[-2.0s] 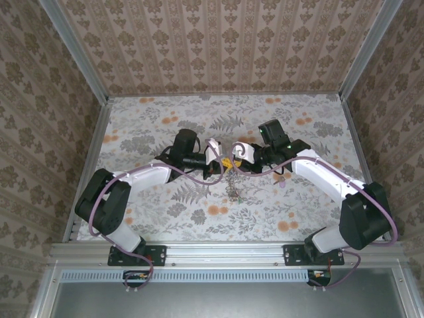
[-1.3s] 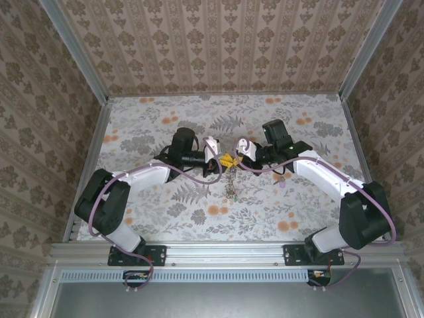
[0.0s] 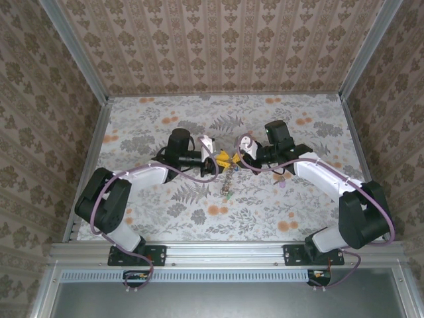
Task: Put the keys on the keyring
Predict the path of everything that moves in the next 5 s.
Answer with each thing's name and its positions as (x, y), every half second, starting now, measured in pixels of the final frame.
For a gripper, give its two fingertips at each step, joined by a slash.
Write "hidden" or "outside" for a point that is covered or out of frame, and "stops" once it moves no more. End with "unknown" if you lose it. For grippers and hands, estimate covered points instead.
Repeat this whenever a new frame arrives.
robot's right gripper: (233, 160)/(233, 160) (233, 161)/(233, 160) (233, 161)/(233, 160) (233, 161)/(233, 161) (233, 162)/(233, 161) (241, 159)/(243, 154) (281, 165)/(287, 166) (281, 174)/(288, 176) (283, 175)/(287, 176) stops

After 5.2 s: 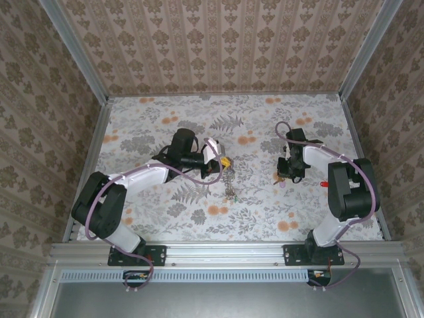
key with pink tag: (280, 182) (273, 178) (265, 173) (256, 169) (243, 168) (235, 166) (235, 166) (246, 163) (234, 165) stops
robot's right gripper: (282, 176)/(283, 176) (282, 176)/(283, 176) (274, 166)/(274, 166) (257, 163)/(257, 163) (243, 167)/(244, 167) (235, 162)/(236, 162) (237, 164)/(237, 164) (246, 161)/(246, 161) (236, 162)/(236, 161) (232, 163)/(232, 162) (231, 161)/(231, 160)

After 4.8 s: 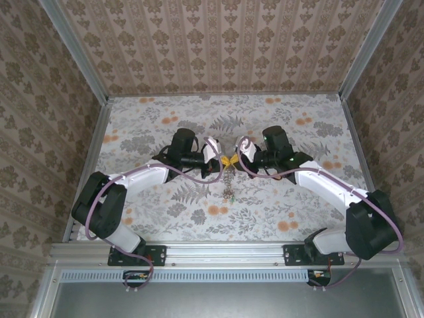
robot's right gripper: (231, 162)/(231, 162) (231, 159)/(231, 158) (232, 157)/(232, 157) (234, 157)/(234, 157) (234, 157)/(234, 156) (232, 155)/(233, 155) (232, 156)/(233, 155) (233, 158)/(237, 155) (241, 157)/(245, 152) (236, 164)/(238, 157) (233, 165)/(234, 159)

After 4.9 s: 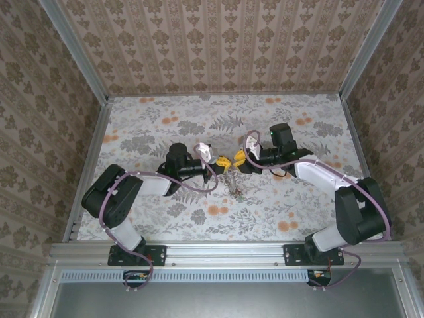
key with pink tag: (233, 168) (233, 168) (237, 168) (239, 170) stops
robot's left gripper: (230, 164)/(230, 164) (230, 163)/(230, 163) (229, 155)/(230, 161) (235, 161)/(235, 168) (236, 163)/(236, 169) (237, 165)/(237, 169) (238, 166)/(238, 166) (239, 164)/(239, 164) (239, 163)/(239, 166) (240, 166)/(240, 166) (241, 166)/(241, 166)
robot's right gripper: (234, 165)/(235, 159) (233, 163)/(233, 162) (238, 166)/(238, 166) (241, 168)/(241, 167) (241, 167)/(241, 167) (239, 167)/(240, 166) (241, 167)/(242, 164) stops

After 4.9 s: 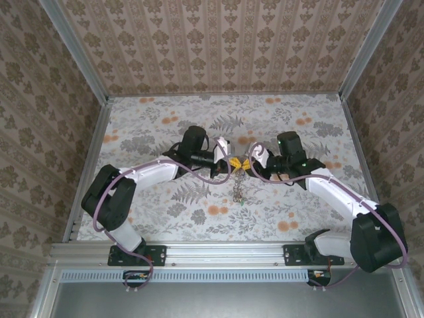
robot's left gripper: (240, 167)/(240, 167) (241, 162)/(241, 163) (240, 162)/(241, 168) (242, 165)/(242, 168) (241, 164)/(241, 164) (240, 160)/(240, 160) stops
robot's right gripper: (243, 167)/(244, 164) (242, 164)/(242, 163) (243, 165)/(243, 165) (244, 167)/(244, 166) (243, 165)/(244, 162) (242, 160)/(243, 159) (242, 161)/(242, 161) (243, 165)/(243, 165) (244, 164)/(244, 163) (244, 163)/(245, 160) (247, 162)/(249, 157)

